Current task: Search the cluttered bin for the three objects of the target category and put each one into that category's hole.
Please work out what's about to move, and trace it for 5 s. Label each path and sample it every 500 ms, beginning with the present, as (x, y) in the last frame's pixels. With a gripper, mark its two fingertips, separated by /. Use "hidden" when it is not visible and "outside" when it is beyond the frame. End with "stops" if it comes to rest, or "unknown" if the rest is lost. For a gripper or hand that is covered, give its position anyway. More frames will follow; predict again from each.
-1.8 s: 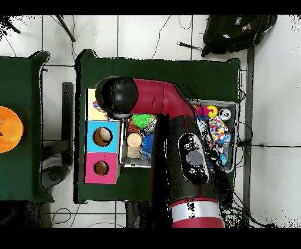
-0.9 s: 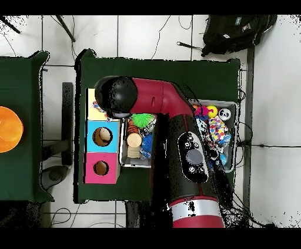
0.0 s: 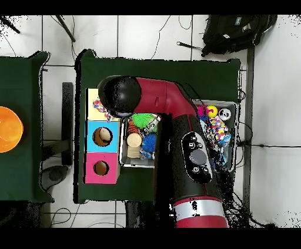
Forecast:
gripper: (122, 97)/(122, 97) (122, 96)/(122, 96) (123, 95)/(123, 95) (124, 93)/(126, 92) (116, 92)/(128, 91) (112, 92)/(123, 90) (110, 89)/(121, 86) (116, 86)/(127, 84) (122, 84)/(133, 81) (122, 82)/(133, 79) (120, 82)/(131, 79)

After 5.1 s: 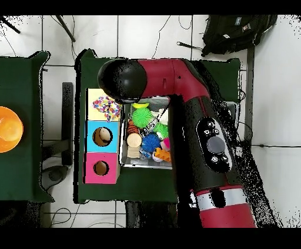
gripper: (118, 82)/(129, 79) (126, 87)/(137, 84) (138, 96)/(149, 94) (137, 107)/(147, 104) (128, 117)/(138, 113) (124, 121)/(133, 117) (118, 119)/(128, 115) (110, 118)/(119, 113) (101, 119)/(111, 114) stops

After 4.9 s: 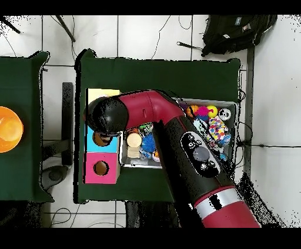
gripper: (100, 118)/(110, 113) (102, 117)/(112, 112) (106, 116)/(116, 112) (110, 117)/(120, 113) (112, 118)/(121, 114) (109, 119)/(119, 115) (108, 118)/(117, 114) (110, 117)/(114, 115) (110, 118)/(110, 118) (106, 121)/(106, 121) (99, 126)/(99, 126)

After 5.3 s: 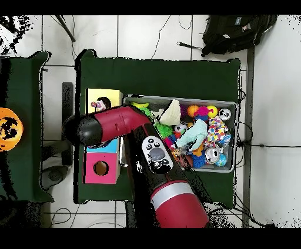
polka-dot cloth: (101, 109) (101, 106) (103, 101) (103, 98) stops
gripper: (97, 127)/(97, 127) (99, 120)/(99, 120) (104, 111)/(104, 111) (106, 104)/(106, 104) (106, 103)/(106, 103) (107, 103)/(107, 103) (109, 104)/(109, 104) (105, 108)/(109, 107) (101, 109)/(111, 106) stops

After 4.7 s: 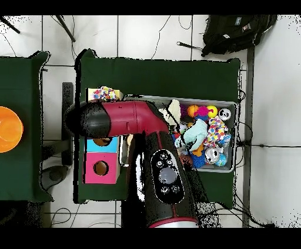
gripper: (101, 108)/(112, 105) (104, 107)/(115, 104) (113, 94)/(125, 91) (116, 85)/(128, 83) (117, 82)/(128, 80) (118, 85)/(129, 83) (119, 86)/(130, 84) (119, 84)/(130, 82) (118, 86)/(129, 84) (115, 91)/(126, 89) (110, 93)/(121, 91)

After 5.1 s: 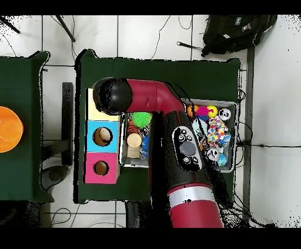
gripper: (110, 93)/(121, 92) (109, 96)/(119, 94) (109, 97)/(119, 96) (114, 97)/(114, 97) (114, 98)/(114, 98) (113, 104)/(113, 104) (110, 106)/(110, 106) (105, 104)/(105, 104) (99, 104)/(99, 104) (101, 105)/(101, 105) (104, 105)/(104, 105)

